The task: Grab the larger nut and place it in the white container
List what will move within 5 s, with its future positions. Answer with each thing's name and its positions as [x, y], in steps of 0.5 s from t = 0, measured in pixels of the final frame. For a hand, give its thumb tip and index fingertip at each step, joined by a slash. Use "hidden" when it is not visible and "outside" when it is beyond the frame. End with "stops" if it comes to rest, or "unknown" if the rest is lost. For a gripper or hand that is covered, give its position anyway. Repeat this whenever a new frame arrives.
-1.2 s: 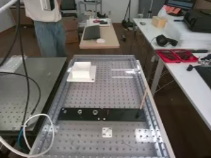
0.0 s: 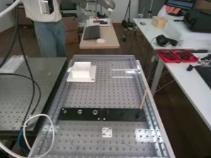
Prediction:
robot's hand: [95, 27] [88, 54] [73, 86] [71, 101] [76, 112] [78, 117] [77, 122] [77, 120] [77, 121] stops

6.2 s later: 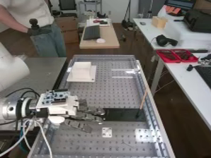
five-fingered robot hand: [78, 110]/[83, 110] [79, 111]/[83, 111] [78, 110]/[83, 111] [79, 110]/[83, 110] [79, 110]/[83, 110] [79, 110]/[83, 110] [79, 110]/[82, 110] [81, 101]/[85, 101] [83, 82]/[87, 82] [83, 69]/[88, 69] [82, 66]/[87, 66]
human hand in black glove on the left: [46, 29]/[52, 31] [45, 30]/[51, 31] [45, 29]/[51, 31] [46, 29]/[52, 31] [46, 29]/[52, 30] [46, 29]/[52, 30] [46, 29]/[52, 30] [47, 23]/[53, 24] [48, 16]/[54, 17] [49, 13]/[55, 14] [49, 13]/[54, 14]

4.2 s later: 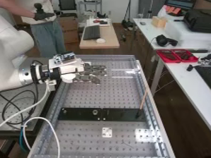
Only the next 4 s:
five-fingered robot hand: [84, 71]/[88, 71] [83, 68]/[87, 68] [81, 65]/[86, 64] [80, 62]/[86, 61] [80, 57]/[86, 55] [81, 43]/[91, 40] [82, 26]/[97, 21] [82, 23]/[98, 19] [83, 23]/[98, 19]

